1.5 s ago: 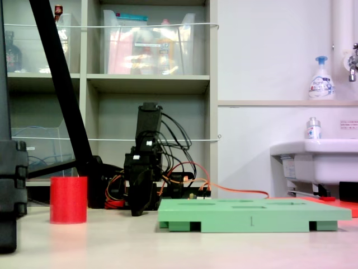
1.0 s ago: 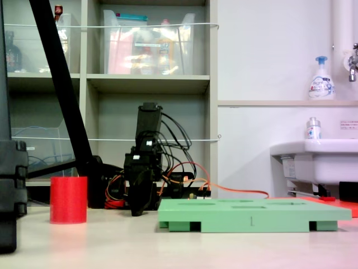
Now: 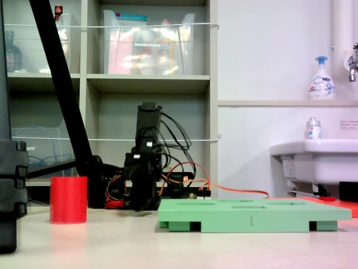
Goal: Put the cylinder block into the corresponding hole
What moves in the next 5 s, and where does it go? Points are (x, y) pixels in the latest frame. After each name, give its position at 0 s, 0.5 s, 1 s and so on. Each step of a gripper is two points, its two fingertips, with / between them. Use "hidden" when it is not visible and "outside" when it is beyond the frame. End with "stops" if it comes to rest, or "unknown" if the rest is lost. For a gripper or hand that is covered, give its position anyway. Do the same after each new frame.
red cylinder block: (68, 200) (68, 200) (68, 200) (68, 200) (68, 202) (78, 202) (77, 203) (76, 203) (80, 203) (110, 168) (159, 156)
black robot gripper: (135, 210)/(139, 210) (122, 209)/(127, 209) (110, 207)/(116, 208) (85, 200)/(97, 202) (63, 195)/(89, 196) (65, 192)/(97, 192) (63, 192)/(95, 193) (60, 193)/(94, 194) (62, 193)/(96, 193) (89, 160)/(127, 158) (140, 148)/(179, 147)

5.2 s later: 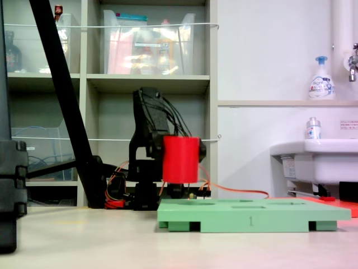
red cylinder block: (181, 160) (189, 174) (193, 183) (194, 190) (194, 197) stops
black robot gripper: (162, 152)/(200, 151) (171, 164)/(210, 166) (177, 167)/(212, 170) (181, 165)/(210, 167) (184, 162)/(208, 164) (173, 169)/(189, 170) (151, 183)/(159, 183) (141, 197)/(145, 197) (137, 212)/(141, 212) (136, 215)/(140, 215) (136, 215)/(140, 215)

